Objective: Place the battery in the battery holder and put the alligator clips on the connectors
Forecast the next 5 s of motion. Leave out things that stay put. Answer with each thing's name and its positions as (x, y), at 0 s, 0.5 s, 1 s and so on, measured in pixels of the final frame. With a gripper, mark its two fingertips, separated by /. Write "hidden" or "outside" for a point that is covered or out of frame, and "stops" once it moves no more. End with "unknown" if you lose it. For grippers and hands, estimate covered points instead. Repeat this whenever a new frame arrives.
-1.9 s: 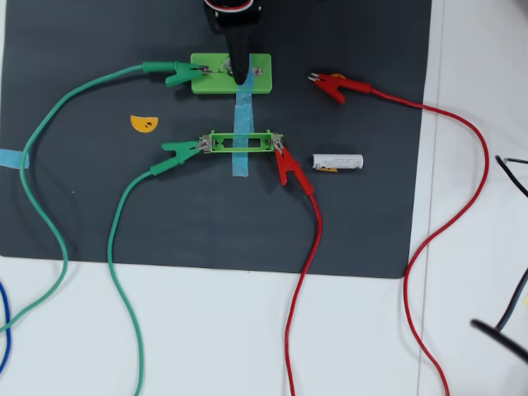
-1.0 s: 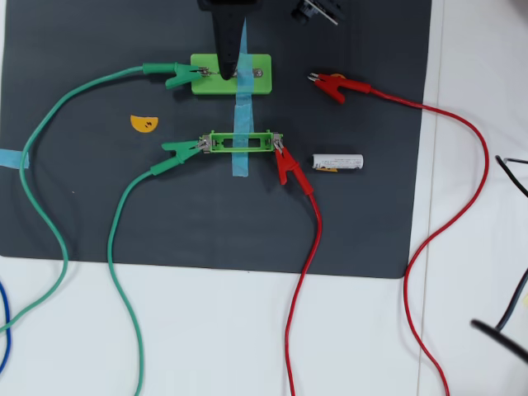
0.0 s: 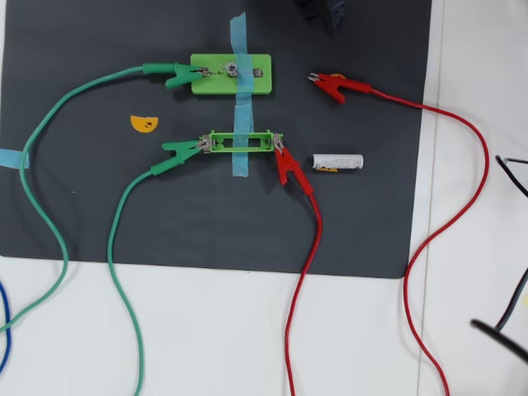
black robot gripper: (335, 36)/(332, 31) (351, 99)/(348, 92) (358, 130)/(357, 120) (364, 161)/(363, 146) (356, 184)/(357, 162) (350, 196)/(352, 168) (347, 198)/(349, 167) (339, 193)/(342, 162) (331, 188)/(335, 156) (329, 181)/(333, 154) (333, 173)/(335, 154)

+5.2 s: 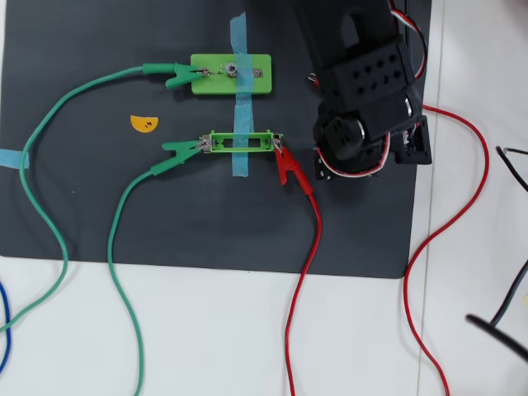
white AA battery: hidden hidden (277, 148) (254, 146) (250, 144) (256, 148) hidden hidden hidden hidden hidden
black robot gripper: (334, 169)/(336, 154) (297, 163)/(299, 146) (261, 159)/(263, 140) (236, 161)/(238, 140) (236, 156)/(237, 137) (238, 165)/(241, 143) (237, 153)/(238, 137) (234, 151)/(235, 136) (234, 151)/(236, 136) (233, 161)/(237, 137) (234, 165)/(239, 137)

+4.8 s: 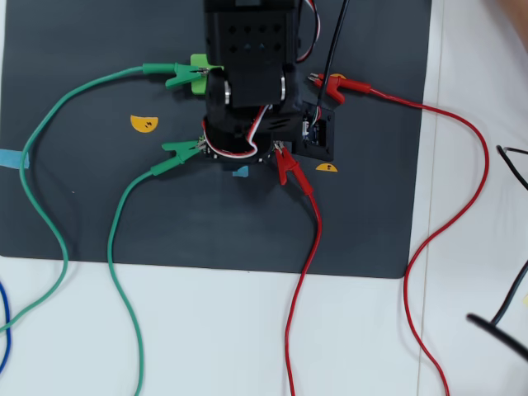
black robot gripper: (231, 170)/(237, 137) (239, 158)/(242, 138) (258, 147)/(259, 138) (259, 148)/(260, 139) (255, 148)/(256, 139) (267, 135)/(268, 126) (304, 106)/(306, 96) (317, 82)/(319, 69) (333, 101)/(335, 75) (349, 102)/(351, 75) (341, 103)/(344, 75)

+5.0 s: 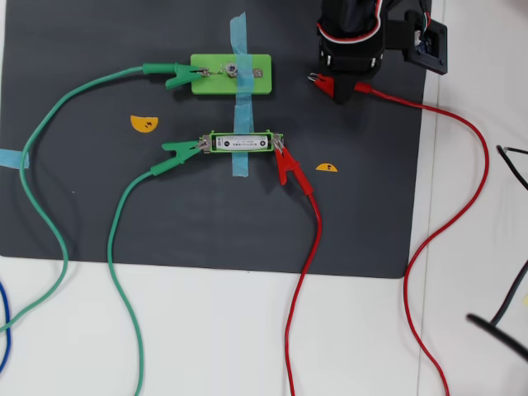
black robot gripper: (341, 103)/(344, 75) (331, 107)/(336, 77) (333, 111)/(338, 77) (336, 115)/(340, 77) (332, 120)/(338, 75) (328, 123)/(336, 72) (334, 119)/(341, 71) (338, 119)/(345, 71) (340, 121)/(347, 73) (338, 123)/(348, 74) (339, 114)/(348, 74)

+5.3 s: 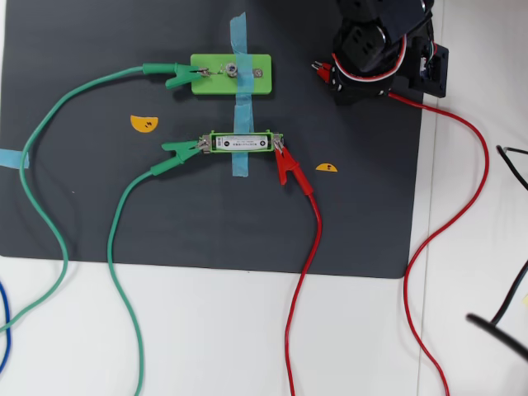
red alligator clip: (340, 79) (339, 80) (338, 80) (332, 78) (316, 73) (300, 68) (305, 66) (312, 64) (314, 65) (312, 63) (305, 64)
black robot gripper: (341, 104)/(348, 74) (339, 104)/(346, 75) (339, 104)/(346, 75) (334, 101)/(341, 74) (320, 97)/(328, 70) (306, 92)/(315, 66) (312, 89)/(320, 63) (320, 87)/(328, 60) (325, 86)/(329, 59) (326, 84)/(327, 56) (318, 84)/(320, 56)

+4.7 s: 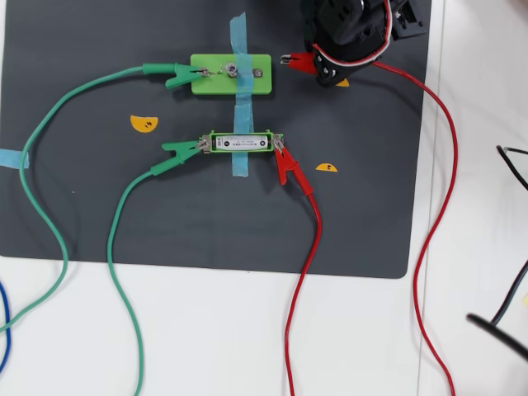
red alligator clip: (311, 63) (302, 64) (299, 63) (302, 65) (301, 68) (297, 70) stops
black robot gripper: (325, 83)/(326, 55) (314, 84)/(316, 57) (311, 82)/(313, 55) (314, 83)/(315, 57) (313, 86)/(313, 60) (310, 88)/(310, 62) (307, 90)/(307, 64) stops

